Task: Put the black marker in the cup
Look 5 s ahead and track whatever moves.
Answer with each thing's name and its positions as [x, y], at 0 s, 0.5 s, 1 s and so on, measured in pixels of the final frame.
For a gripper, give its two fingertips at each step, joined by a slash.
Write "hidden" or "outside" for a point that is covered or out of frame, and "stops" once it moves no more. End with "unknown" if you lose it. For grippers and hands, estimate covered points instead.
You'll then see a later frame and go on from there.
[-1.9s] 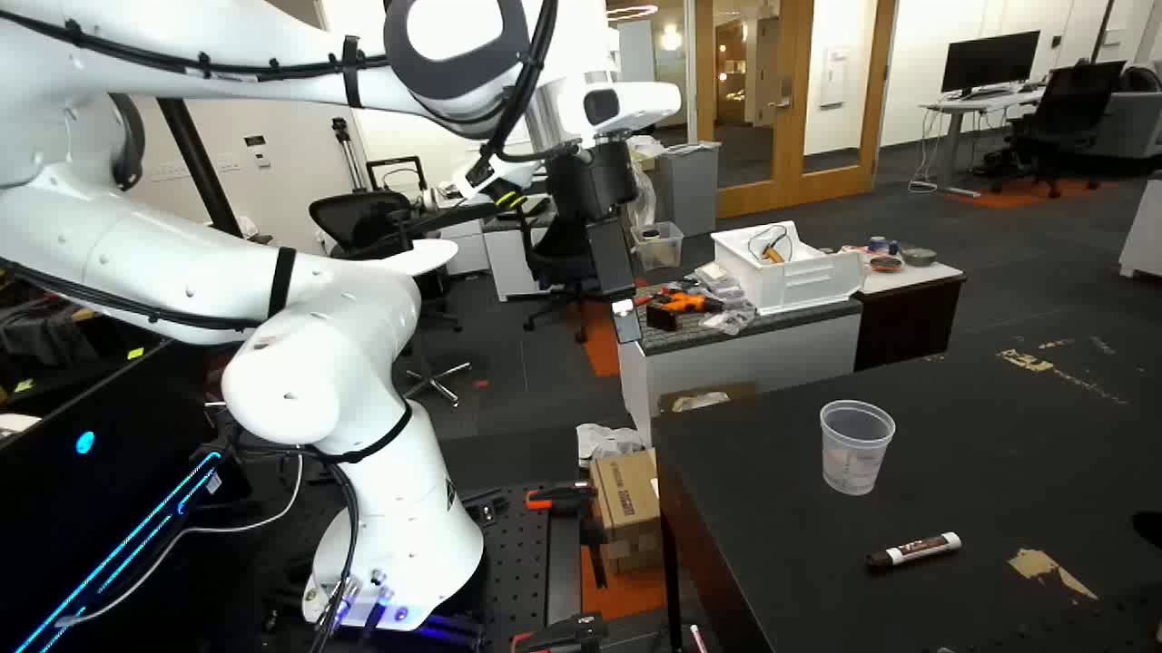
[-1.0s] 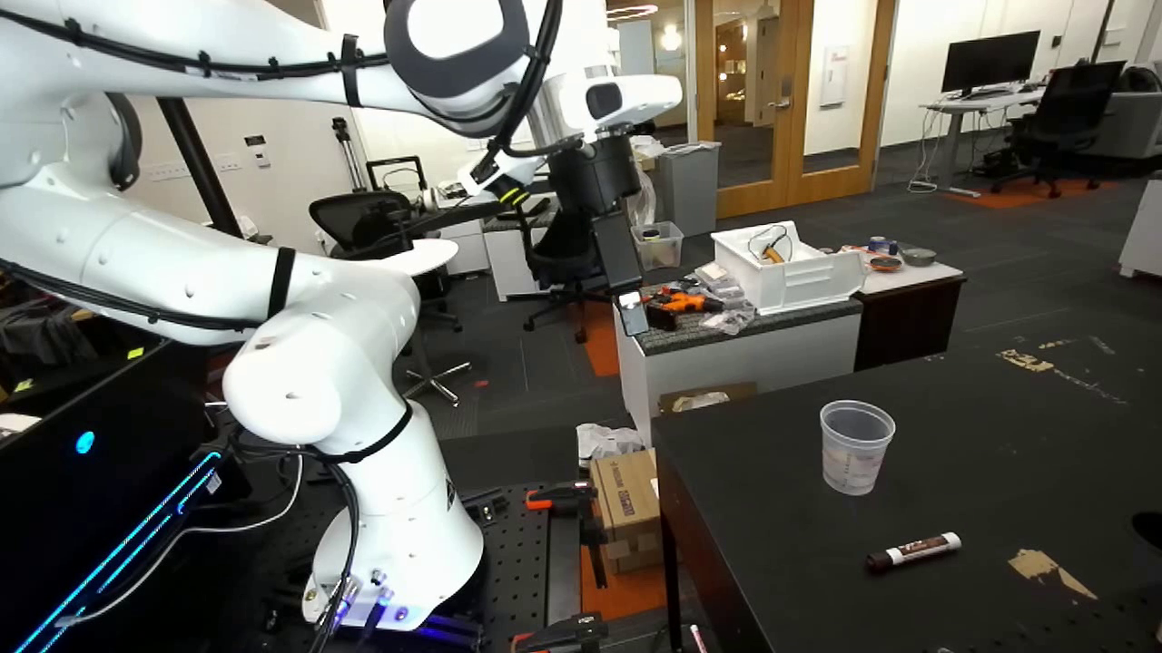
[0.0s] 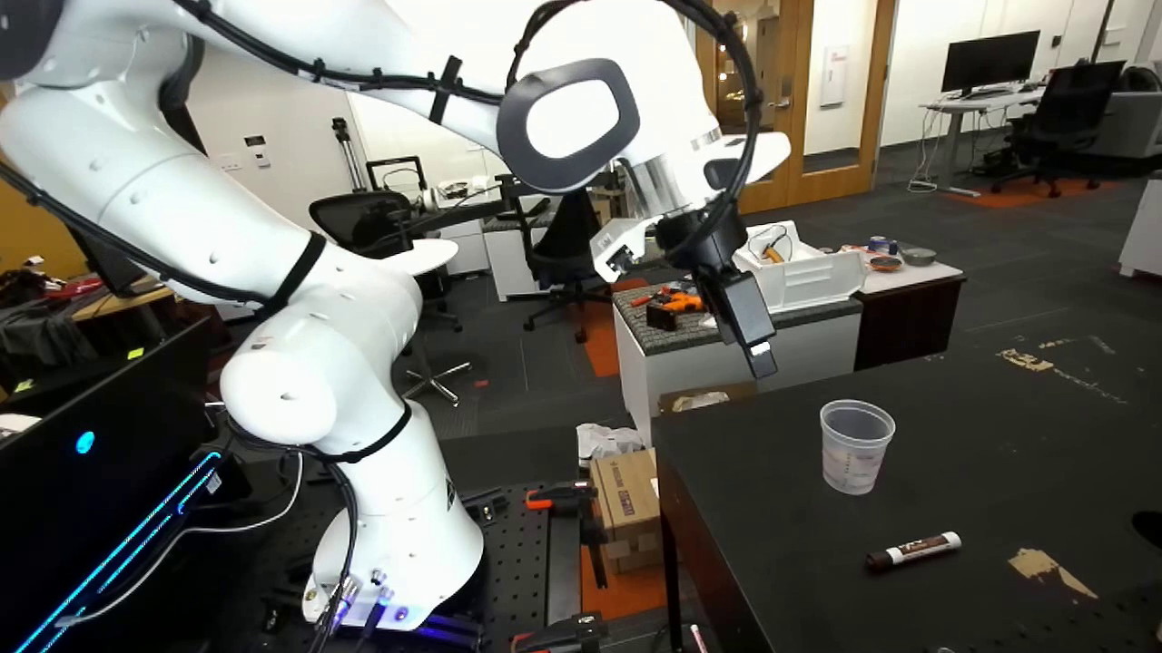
gripper: [768, 372]/[737, 342] [783, 429]/[750, 390] [801, 461]/[766, 418] [823, 458]/[783, 416] [831, 502]/[792, 453] [855, 523]/[812, 472] [884, 536]/[838, 483] [905, 547]/[856, 493] [923, 556]/[873, 501] [925, 567]/[877, 511] [917, 583]/[870, 525]

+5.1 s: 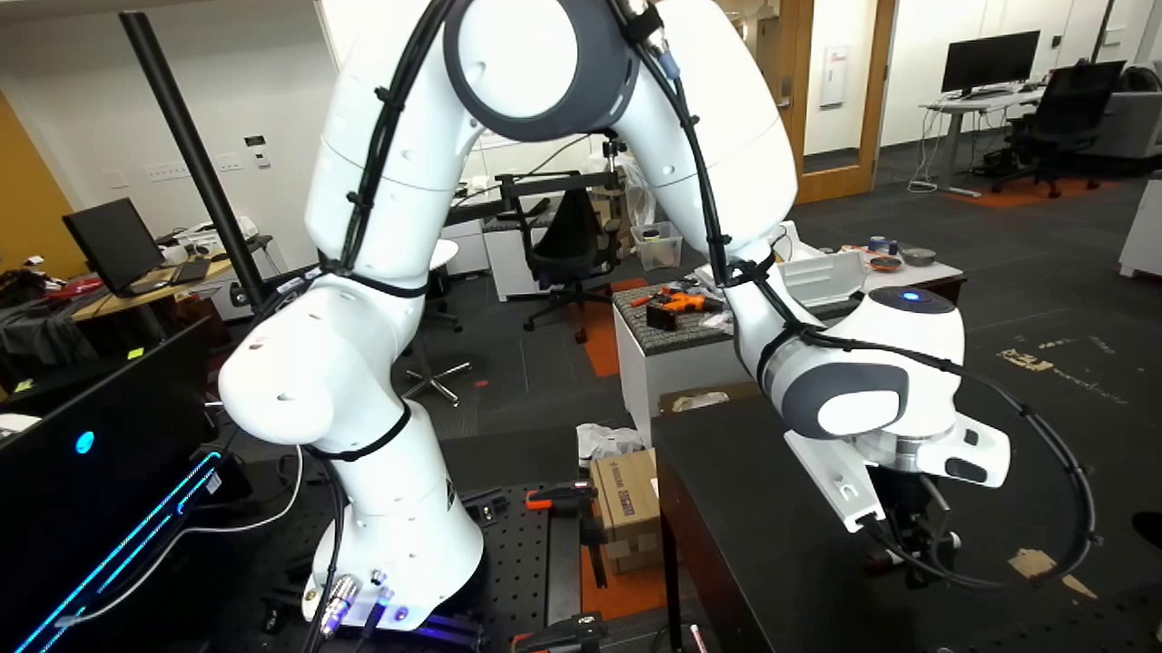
black and white marker: [913, 551] [913, 551] [913, 551] [925, 557] [951, 524] [958, 486] [956, 452] [915, 427] [859, 405] [809, 384] [821, 382]
gripper: [917, 585]/[870, 526] [913, 587]/[866, 534] [894, 578]/[877, 558] [896, 576]/[885, 563] [921, 547]/[909, 535] [921, 512]/[908, 501] [920, 478]/[907, 471] [857, 440]/[844, 439] [797, 411]/[785, 416] [780, 381]/[768, 389] [791, 364]/[778, 373]

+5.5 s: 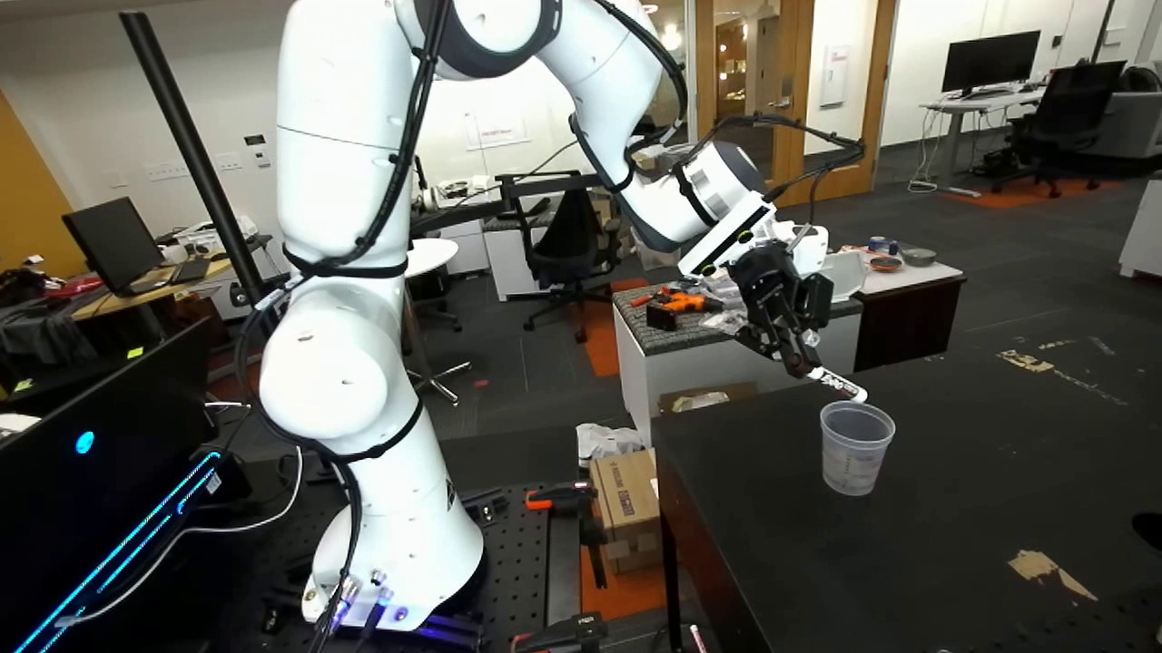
black and white marker: [832, 379] [834, 380] [835, 382] [826, 386] [826, 388] [835, 388] [844, 392] [852, 398] [861, 403] [844, 438] [863, 438]
gripper: [812, 368]/[798, 376] [814, 369]/[800, 377] [819, 374]/[805, 382] [813, 380]/[800, 387] [812, 378]/[799, 385] [821, 378]/[807, 384] [864, 369]/[848, 374] [874, 374]/[857, 379] [863, 379]/[847, 382] [847, 391]/[824, 393] [866, 384]/[803, 392]

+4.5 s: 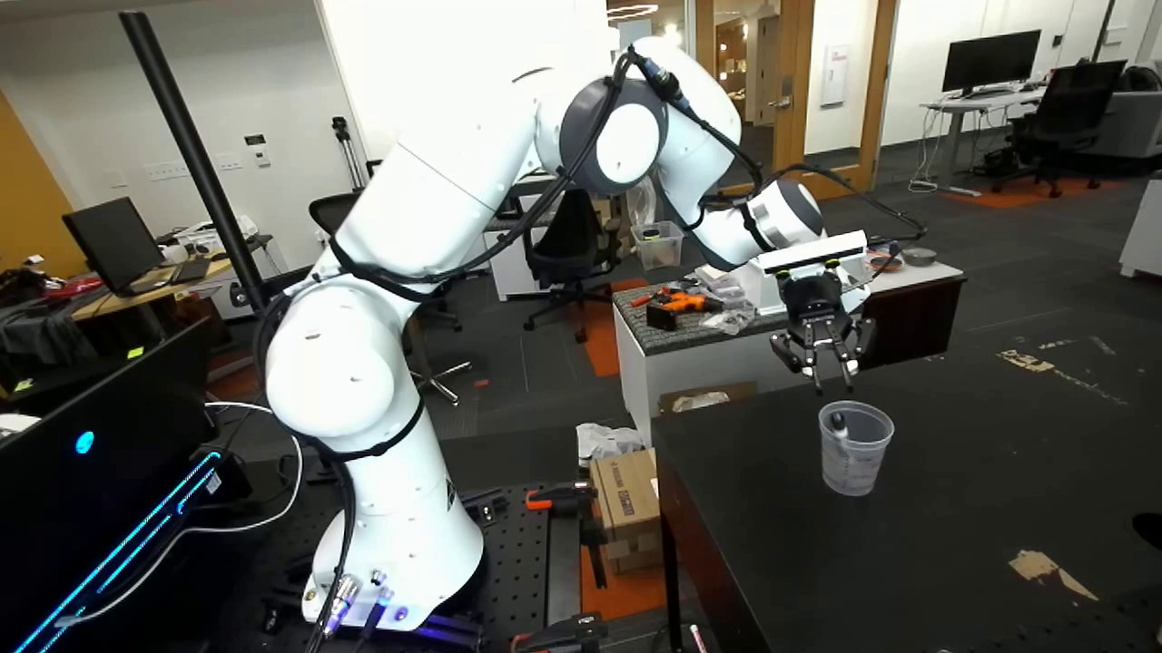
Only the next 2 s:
black and white marker: [842, 441] [865, 437] stops
gripper: [848, 391]/[822, 394] [868, 383]/[802, 390] [879, 340]/[806, 359] [882, 292]/[814, 320] [882, 305]/[821, 321]

